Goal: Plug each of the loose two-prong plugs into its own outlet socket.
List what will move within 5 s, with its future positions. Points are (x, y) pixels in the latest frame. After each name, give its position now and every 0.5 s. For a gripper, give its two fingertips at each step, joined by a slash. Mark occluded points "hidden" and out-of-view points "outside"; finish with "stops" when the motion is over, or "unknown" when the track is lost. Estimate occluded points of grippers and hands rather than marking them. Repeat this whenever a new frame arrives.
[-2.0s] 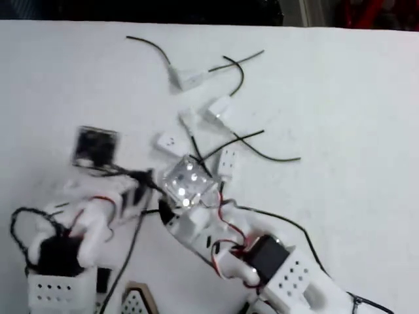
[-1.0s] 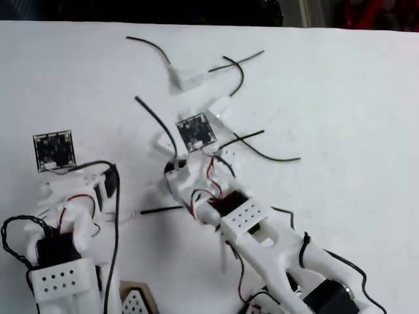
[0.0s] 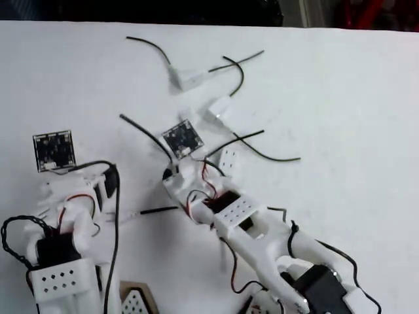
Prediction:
white outlet socket with black cord: (183, 170) (182, 174) (181, 157) (209, 118) (262, 102) (268, 110) (263, 116) (263, 116) hidden hidden hidden
white two-prong plug with black cord: (174, 169) (175, 175) (172, 160) (198, 119) (252, 96) (259, 106) (250, 116) (250, 116) hidden hidden hidden
white two-prong plug with black cord: (188, 122) (188, 122) (188, 122) hidden (188, 122) (188, 122) (188, 122) hidden hidden hidden (202, 119)
right gripper: (166, 171)/(181, 163) (165, 177)/(179, 166) (160, 160)/(175, 149) (186, 116)/(204, 110) (243, 93)/(261, 92) (248, 103)/(270, 102) (224, 122)/(250, 115) (192, 129)/(212, 120) (183, 130)/(199, 121) (189, 126)/(203, 120) (195, 122)/(207, 118)

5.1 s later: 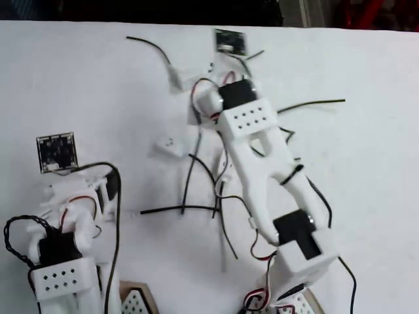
white two-prong plug with black cord: (202, 119) (194, 128) hidden hidden hidden (214, 127) (249, 128) (269, 154) (265, 174) (249, 187) (249, 187)
right gripper: (196, 122)/(208, 118) (216, 132)/(233, 127) (208, 136)/(227, 131) (181, 136)/(200, 132) (185, 134)/(199, 130) (207, 123)/(219, 122) (242, 122)/(255, 124) (263, 147)/(276, 151) (275, 164)/(293, 166) (272, 176)/(296, 174) (245, 189)/(265, 183)

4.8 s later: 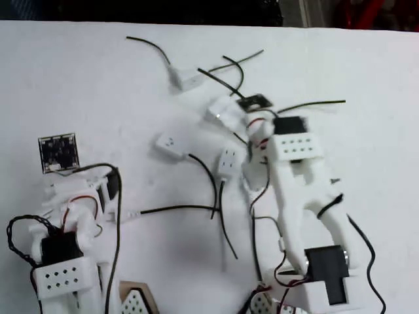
white two-prong plug with black cord: (249, 187) hidden (287, 188) (306, 205) (314, 211) (314, 211) (310, 216) (299, 213) (287, 207) (277, 203) (268, 200)
right gripper: (249, 190)/(270, 183) (239, 187)/(257, 183) (278, 178)/(293, 182) (303, 192)/(320, 197) (316, 203)/(325, 195) (316, 214)/(316, 199) (310, 222)/(309, 208) (296, 218)/(299, 205) (283, 212)/(287, 199) (273, 209)/(277, 196) (264, 207)/(267, 192)

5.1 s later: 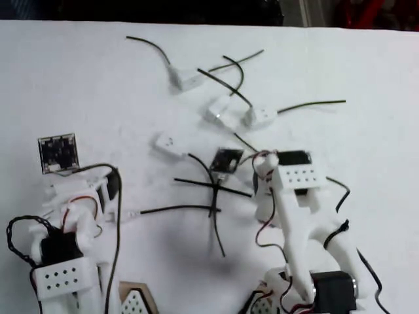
white two-prong plug with black cord: (266, 199) (259, 196) (264, 194) (265, 193) (266, 191) (264, 195) (264, 207) (267, 211) (267, 214) (265, 216) (255, 213)
right gripper: (262, 206)/(265, 192) (259, 203)/(262, 190) (261, 201)/(264, 187) (262, 200)/(264, 186) (263, 199)/(264, 184) (260, 201)/(263, 187) (263, 209)/(267, 196) (265, 207)/(268, 188) (268, 221)/(273, 206) (265, 223)/(271, 209) (253, 220)/(260, 207)

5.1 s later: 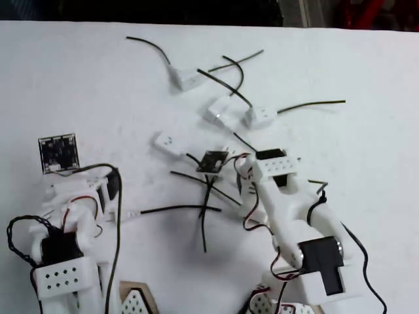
white two-prong plug with black cord: (252, 213) (252, 216) (255, 212) (252, 194) (232, 180) (217, 169) hidden hidden hidden hidden hidden
white outlet socket with black cord: (224, 161) (225, 161) (225, 163) (224, 164) (221, 166) stops
left gripper: (109, 169)/(117, 168) (109, 169)/(117, 168) (109, 169)/(117, 168) (111, 165)/(125, 165) (115, 154)/(144, 156) (121, 145)/(162, 151) (136, 150)/(177, 161) (152, 154)/(192, 171) (129, 151)/(168, 161) (121, 149)/(155, 155) (122, 149)/(154, 154)
right gripper: (251, 220)/(258, 207) (251, 223)/(259, 210) (253, 218)/(260, 204) (246, 199)/(254, 186) (227, 184)/(237, 174) (211, 173)/(223, 166) (207, 177)/(219, 169) (202, 182)/(214, 173) (213, 156)/(226, 150) (216, 157)/(230, 148) (218, 161)/(231, 152)

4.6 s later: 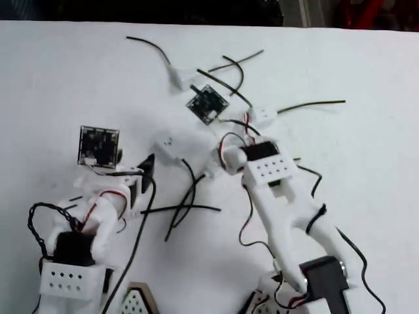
white two-prong plug with black cord: (250, 116) (250, 116) (250, 116) (250, 116) (251, 114) (249, 108) (243, 101) (240, 99) stops
white two-prong plug with black cord: hidden hidden hidden hidden hidden (309, 92) hidden (299, 114) stops
white outlet socket with black cord: (218, 166) (220, 165) (221, 165) (228, 155) (259, 120) (288, 99) (284, 113) (282, 116) stops
white two-prong plug with black cord: (125, 215) (125, 215) (125, 215) (125, 215) (125, 215) (125, 215) (125, 215) (125, 215) (125, 215) (130, 206) (139, 192)
left gripper: (121, 149)/(154, 154) (122, 149)/(154, 154) (122, 149)/(155, 154) (122, 149)/(155, 154) (122, 149)/(155, 154) (122, 149)/(155, 154) (119, 149)/(151, 153) (95, 149)/(127, 147) (74, 150)/(106, 143) (68, 151)/(100, 143) (68, 151)/(100, 143)
right gripper: (217, 158)/(230, 149) (218, 162)/(231, 152) (220, 164)/(232, 155) (230, 155)/(242, 146) (266, 120)/(280, 114) (297, 97)/(312, 96) (291, 112)/(312, 110) (243, 139)/(267, 131) (187, 199)/(200, 179) (173, 217)/(180, 197) (180, 203)/(185, 188)

